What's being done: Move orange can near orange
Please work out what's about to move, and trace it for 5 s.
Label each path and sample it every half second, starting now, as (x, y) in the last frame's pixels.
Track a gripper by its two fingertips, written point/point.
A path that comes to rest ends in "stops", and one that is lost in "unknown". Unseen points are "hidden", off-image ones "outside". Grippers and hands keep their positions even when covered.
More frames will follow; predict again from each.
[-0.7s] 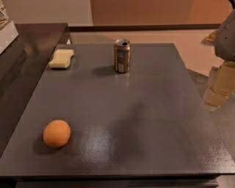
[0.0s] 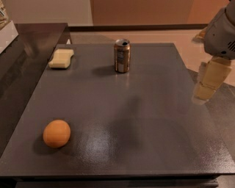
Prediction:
orange soda can: (122, 56) (122, 56) (122, 56) (122, 56) (122, 56) (122, 56) (122, 56) (122, 56) (121, 56) (120, 56) (117, 59)
robot gripper: (198, 101)/(195, 90) (176, 88)/(175, 78) (156, 74)/(157, 66) (143, 67)/(144, 59) (133, 63)/(134, 55) (125, 62)/(127, 54) (120, 63)/(123, 55) (119, 60)/(121, 53) (118, 58)/(120, 52) (117, 58)/(118, 52) (116, 61)/(117, 54)

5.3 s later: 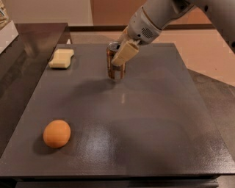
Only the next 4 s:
orange soda can: (116, 61) (115, 64) (112, 66) (108, 73) (103, 80) (97, 90) (92, 96) (88, 100) (85, 105)
robot gripper: (115, 63)/(116, 56) (114, 66)/(114, 59) (112, 69)/(112, 61) (109, 75)/(108, 67) (104, 83)/(102, 75) (98, 92)/(96, 83) (94, 99)/(91, 89) (90, 103)/(87, 93) (87, 109)/(83, 98)

